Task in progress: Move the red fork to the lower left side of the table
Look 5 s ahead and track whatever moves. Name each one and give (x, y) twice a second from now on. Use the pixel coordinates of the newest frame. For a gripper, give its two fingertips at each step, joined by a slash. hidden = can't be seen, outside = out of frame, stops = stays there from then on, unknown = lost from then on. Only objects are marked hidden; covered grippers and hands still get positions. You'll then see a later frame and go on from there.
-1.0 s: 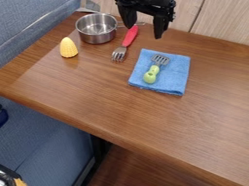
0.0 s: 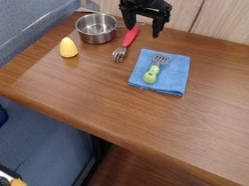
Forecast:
red-handled fork: (126, 43) (126, 43) (126, 43) (126, 43) (136, 44) (157, 47) (165, 39) (150, 20) (99, 28) (51, 39) (39, 56)
blue folded cloth: (161, 72) (161, 72) (161, 72) (161, 72) (162, 73) (166, 77) (171, 82) stops
green-handled spatula: (156, 69) (156, 69) (156, 69) (156, 69) (157, 70) (160, 72) (166, 75) stops
black robot gripper: (130, 29)/(155, 38) (120, 33)/(142, 39) (120, 40)/(136, 43) (121, 46)/(130, 48) (132, 48)/(141, 49) (154, 50)/(162, 52) (161, 42)/(170, 43) (146, 21)/(156, 24) (96, 29)/(107, 30) (46, 41)/(59, 39) (32, 60)/(46, 56)

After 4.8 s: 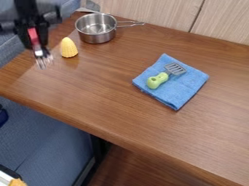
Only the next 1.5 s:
red-handled fork: (37, 45) (43, 69) (48, 80) (51, 81)
black robot gripper: (29, 48)/(44, 45) (37, 74)/(50, 70) (43, 85)/(55, 81) (40, 87)/(62, 81)

